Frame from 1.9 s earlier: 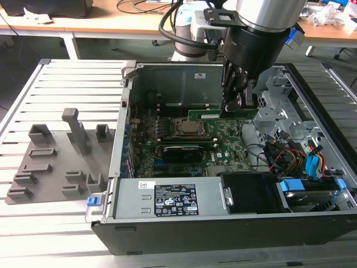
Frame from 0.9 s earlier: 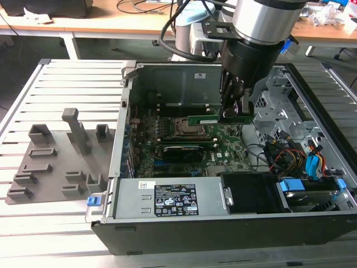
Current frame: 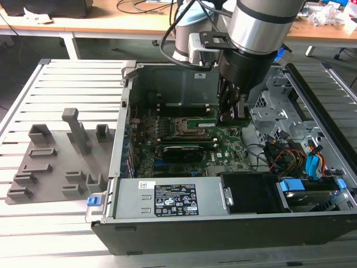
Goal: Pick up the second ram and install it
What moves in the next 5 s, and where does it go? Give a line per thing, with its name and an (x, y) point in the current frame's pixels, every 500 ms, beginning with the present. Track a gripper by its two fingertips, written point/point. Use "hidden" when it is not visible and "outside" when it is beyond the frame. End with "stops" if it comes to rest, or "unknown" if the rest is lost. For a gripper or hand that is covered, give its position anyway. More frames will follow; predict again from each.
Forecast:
green RAM stick: (218, 123) (215, 120) (211, 117) (209, 115) (209, 115) (209, 116) (208, 118) (208, 120) (207, 123) (207, 125) (207, 127)
robot gripper: (223, 125)/(222, 121) (219, 122)/(218, 118) (215, 119)/(215, 115) (213, 117)/(213, 113) (213, 117)/(213, 113) (213, 118)/(212, 114) (212, 120)/(211, 116) (211, 122)/(210, 118) (211, 125)/(210, 121) (210, 127)/(210, 123) (210, 129)/(209, 125)

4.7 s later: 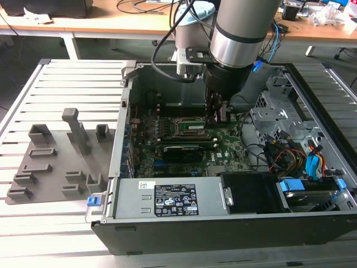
green RAM stick: (207, 126) (207, 127) (206, 129) (206, 131) (206, 132) (205, 134) (205, 135) (205, 136) (203, 136) (201, 135) (198, 134)
robot gripper: (210, 128)/(210, 124) (210, 129)/(209, 125) (210, 131)/(209, 127) (209, 133)/(209, 129) (209, 134)/(208, 130) (208, 136)/(208, 132) (208, 137)/(207, 133) (208, 139)/(207, 135) (206, 138)/(205, 134) (204, 137)/(203, 134) (201, 136)/(201, 133)

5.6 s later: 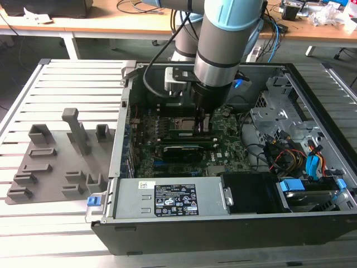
green RAM stick: (196, 133) (194, 134) (192, 135) (191, 136) stops
robot gripper: (199, 135)/(198, 132) (197, 136)/(196, 132) (194, 137)/(194, 133) (192, 137)/(192, 133) (190, 138)/(190, 134) stops

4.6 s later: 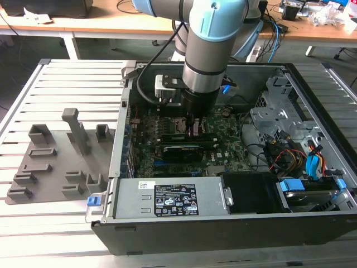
robot gripper: (190, 139)/(190, 135) (190, 140)/(190, 135) (190, 140)/(190, 134) (190, 135)/(190, 128) (190, 130)/(190, 123) (192, 125)/(192, 119) (201, 125)/(201, 121) (206, 129)/(206, 126) (210, 135)/(210, 132) (206, 134)/(206, 132) (199, 134)/(199, 131)

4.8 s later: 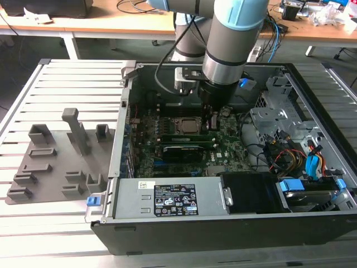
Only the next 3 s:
robot gripper: (204, 134)/(204, 131) (191, 134)/(191, 131) (178, 134)/(178, 132) (174, 136)/(174, 133) (182, 135)/(182, 132) (187, 128)/(187, 126) (190, 122)/(190, 119)

